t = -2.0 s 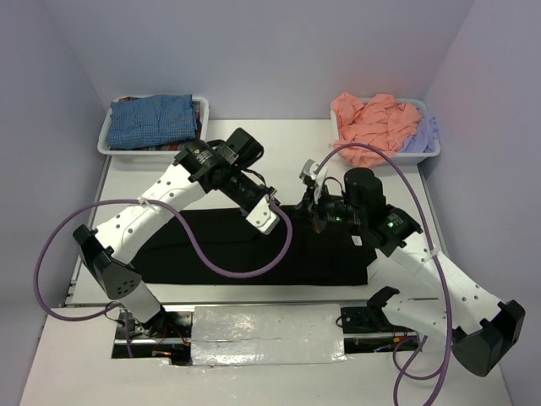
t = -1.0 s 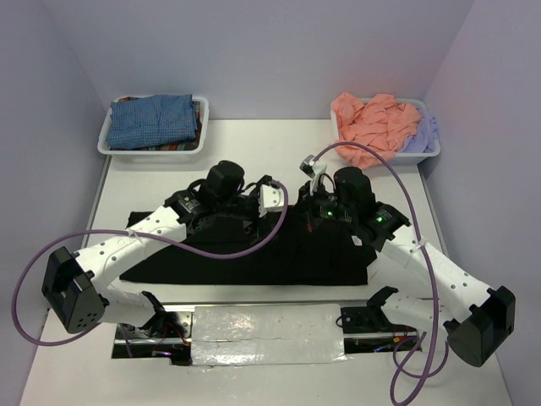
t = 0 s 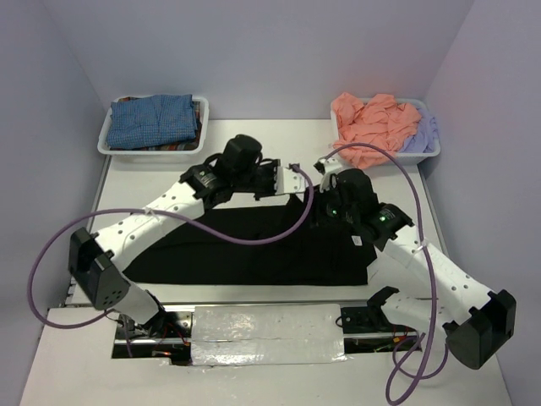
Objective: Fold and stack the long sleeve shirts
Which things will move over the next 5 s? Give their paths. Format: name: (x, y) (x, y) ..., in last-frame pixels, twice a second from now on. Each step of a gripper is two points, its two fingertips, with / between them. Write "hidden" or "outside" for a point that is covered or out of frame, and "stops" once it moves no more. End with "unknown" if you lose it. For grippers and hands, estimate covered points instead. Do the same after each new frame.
robot's left gripper: (286, 184)/(286, 184) (277, 172)/(277, 172) (269, 177)/(269, 177) (270, 185)/(270, 185) (272, 182)/(272, 182) (277, 175)/(277, 175) (284, 182)/(284, 182) (288, 170)/(288, 170) (290, 178)/(290, 178) (284, 206)/(284, 206) (283, 240)/(283, 240)
robot's right gripper: (297, 214)/(310, 209) (324, 215)/(335, 214) (309, 231)/(321, 231) (304, 232)/(312, 231) (318, 231)/(318, 231) (325, 244)/(328, 245) (327, 235)/(333, 237) (310, 240)/(310, 240) (302, 230)/(302, 230) (304, 225)/(306, 226) (333, 235)/(339, 241)

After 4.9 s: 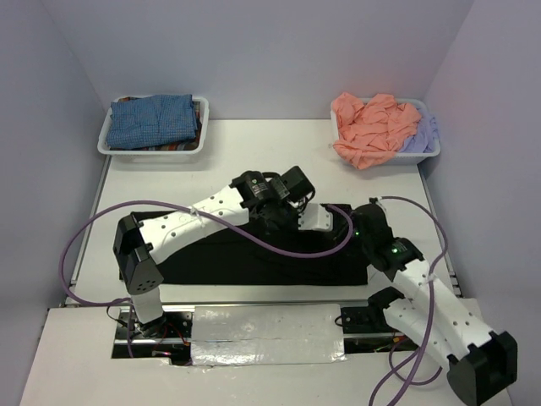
robot's left gripper: (281, 225)/(281, 225) (274, 255)/(272, 262) (292, 228)/(288, 253) (275, 217)/(282, 231) (282, 219)/(288, 229) (283, 225)/(283, 225) (283, 214)/(283, 214) (281, 211)/(281, 211) (270, 201)/(277, 211) (171, 184)/(187, 193) (129, 216)/(146, 219)
robot's right gripper: (325, 234)/(330, 239) (333, 238)/(340, 243) (328, 237)/(330, 239) (322, 237)/(329, 240) (322, 234)/(324, 235) (323, 234)/(323, 234) (329, 220)/(329, 220) (328, 217)/(328, 217) (329, 205)/(348, 215) (353, 225)/(373, 242) (351, 261)/(366, 279)

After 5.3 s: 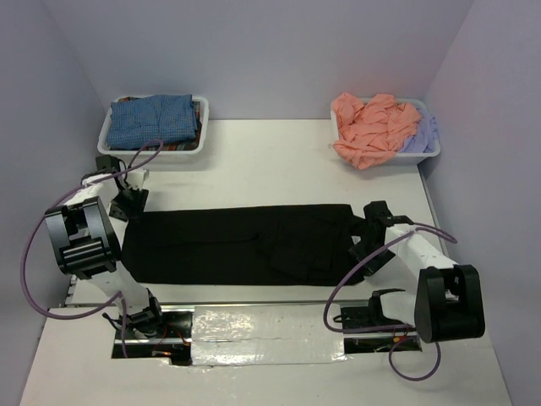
black long sleeve shirt: (251, 245) (245, 237) (228, 230) (218, 222) (219, 215) stops
robot's left gripper: (127, 220)/(141, 222) (133, 228)/(133, 228) (120, 240)/(120, 240) (118, 253)/(120, 254) (121, 255)/(130, 258) (110, 230)/(119, 234) (126, 234)/(135, 238) (127, 240)/(135, 244) (128, 241)/(135, 245) (130, 242)/(136, 246) (134, 246)/(138, 250)
robot's right gripper: (351, 264)/(361, 274) (351, 245)/(352, 246) (322, 214)/(322, 214) (310, 173)/(310, 173) (312, 160)/(325, 161) (311, 148)/(331, 149) (306, 174)/(322, 182) (305, 184)/(318, 194) (307, 186)/(315, 192) (307, 190)/(308, 191) (303, 187)/(303, 187)

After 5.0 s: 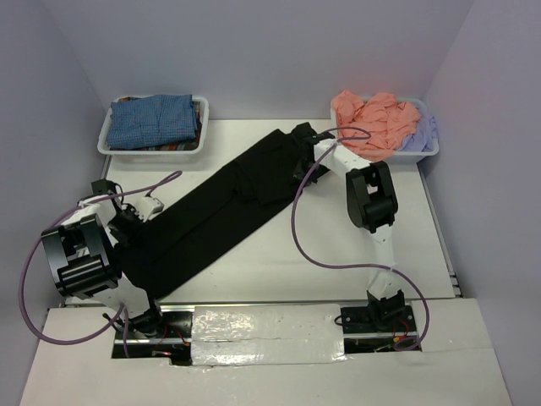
black long sleeve shirt: (220, 212) (222, 205) (231, 200) (240, 202) (249, 207) (252, 213) (254, 218) (262, 221) (271, 223) stops
robot's left gripper: (134, 246)/(139, 250) (149, 245)/(152, 250) (177, 244)/(178, 249) (206, 257)/(206, 263) (218, 261)/(216, 277) (191, 220)/(187, 249) (199, 249)/(189, 263) (204, 247)/(195, 262) (231, 258)/(218, 272) (244, 292)/(229, 301) (244, 300)/(236, 306)
robot's right gripper: (303, 186)/(303, 187) (296, 169)/(296, 169) (296, 151)/(299, 152) (293, 144)/(302, 149) (287, 128)/(310, 134) (277, 222)/(302, 225) (265, 251)/(276, 254) (273, 255)/(273, 255) (300, 253)/(315, 258) (307, 274)/(326, 280) (299, 291)/(313, 296)

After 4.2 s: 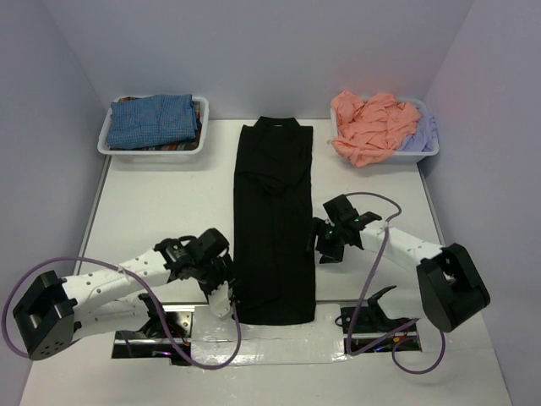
black long sleeve shirt: (274, 224) (274, 224) (274, 224) (274, 212) (274, 190) (274, 185) stops
robot's left gripper: (238, 271)/(223, 283) (244, 296)/(230, 305) (246, 302)/(246, 302) (251, 282)/(251, 282) (248, 219)/(248, 219) (246, 199)/(246, 199) (245, 195)/(246, 197) (234, 185)/(240, 193) (239, 177)/(245, 195) (249, 188)/(250, 203) (250, 195)/(250, 195)
robot's right gripper: (302, 255)/(319, 261) (308, 283)/(326, 288) (300, 293)/(307, 296) (302, 288)/(302, 288) (299, 225)/(299, 225) (303, 211)/(303, 211) (300, 203)/(305, 206) (309, 192)/(316, 195) (301, 211)/(314, 213) (293, 214)/(308, 220) (296, 221)/(298, 222)

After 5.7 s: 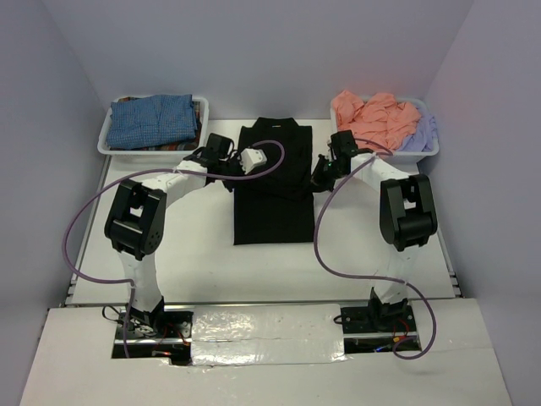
robot's left gripper: (244, 183)/(244, 183) (241, 183)/(242, 184) (233, 175)/(241, 185) (235, 166)/(244, 176) (246, 178)/(252, 189) (252, 184)/(254, 196) (249, 212)/(245, 227) (250, 230)/(244, 245) (246, 239)/(239, 254) (244, 238)/(244, 238) (236, 242)/(236, 242)
robot's right gripper: (304, 191)/(304, 191) (300, 186)/(305, 189) (304, 177)/(313, 183) (304, 173)/(315, 180) (300, 185)/(313, 193) (298, 191)/(317, 202) (305, 206)/(326, 217) (300, 233)/(319, 241) (298, 231)/(313, 237) (304, 237)/(304, 237) (301, 246)/(301, 246)

